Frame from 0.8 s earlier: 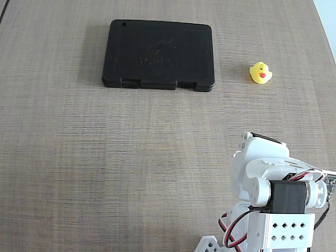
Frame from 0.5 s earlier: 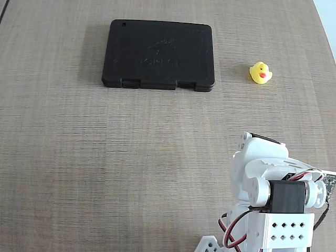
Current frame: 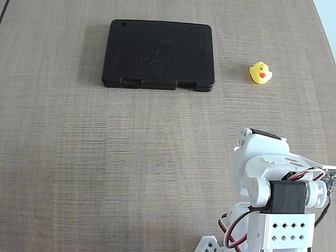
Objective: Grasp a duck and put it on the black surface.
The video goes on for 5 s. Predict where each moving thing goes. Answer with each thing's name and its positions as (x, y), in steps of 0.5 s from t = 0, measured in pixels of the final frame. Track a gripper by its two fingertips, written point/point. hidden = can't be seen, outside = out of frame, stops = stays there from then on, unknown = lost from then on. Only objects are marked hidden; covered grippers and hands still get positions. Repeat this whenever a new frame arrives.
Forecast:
yellow rubber duck: (260, 73) hidden hidden (260, 73) (260, 74) (260, 75) (222, 48) (185, 44) (157, 46) (159, 44) (161, 42)
gripper: (238, 147)/(238, 145) (247, 85)/(250, 54) (247, 83)/(248, 59) (256, 86)/(259, 64) (256, 86)/(258, 69) (258, 81)/(259, 76) (230, 60)/(230, 55) (169, 40)/(169, 35) (159, 52)/(158, 47) (162, 46)/(160, 25) (220, 20)/outside

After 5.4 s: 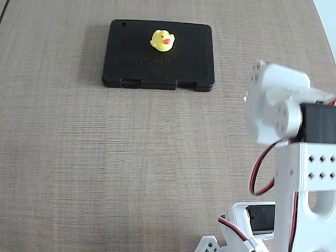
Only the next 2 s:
gripper: (249, 94)/(249, 94) (239, 126)/(239, 126) (235, 136)/(235, 136) (233, 140)/(233, 140) (233, 139)/(233, 139)

